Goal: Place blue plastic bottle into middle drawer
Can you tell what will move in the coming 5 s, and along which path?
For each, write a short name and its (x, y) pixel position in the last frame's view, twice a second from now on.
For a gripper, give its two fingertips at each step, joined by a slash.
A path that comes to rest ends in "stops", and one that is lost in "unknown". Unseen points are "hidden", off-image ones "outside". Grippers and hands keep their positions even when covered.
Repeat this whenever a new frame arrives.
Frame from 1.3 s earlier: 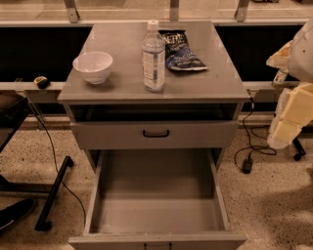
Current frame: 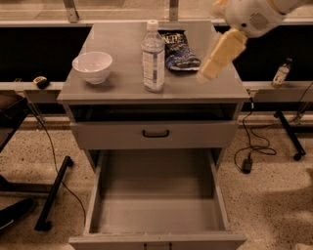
clear plastic bottle with white cap: (154, 58) (154, 58) (154, 58) (154, 58) (154, 58) (151, 59) (148, 60) (146, 61) (156, 69) (172, 75) (178, 88)
robot gripper with yellow fingers: (202, 80)/(203, 63) (183, 75)/(187, 59) (164, 70)/(170, 55) (148, 66)/(156, 52) (136, 63)/(146, 49) (134, 61)/(143, 47) (132, 59)/(139, 46) (131, 57)/(138, 45) (147, 66)/(153, 52) (170, 74)/(175, 58) (175, 89)/(180, 72)

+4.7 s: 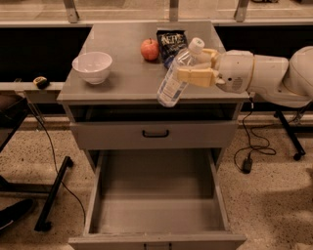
clear plastic bottle with white cap: (179, 73) (178, 96) (176, 126) (176, 135) (174, 153) (174, 172) (177, 178) (180, 184) (185, 189) (185, 192) (186, 193)
robot gripper with yellow fingers: (177, 74)/(182, 58) (174, 96)/(179, 78) (173, 128)/(175, 108) (173, 137)/(173, 116) (173, 157)/(172, 136) (173, 177)/(172, 155) (174, 184)/(174, 163) (174, 191)/(176, 170) (176, 194)/(179, 176) (176, 195)/(180, 178) (178, 196)/(180, 180)

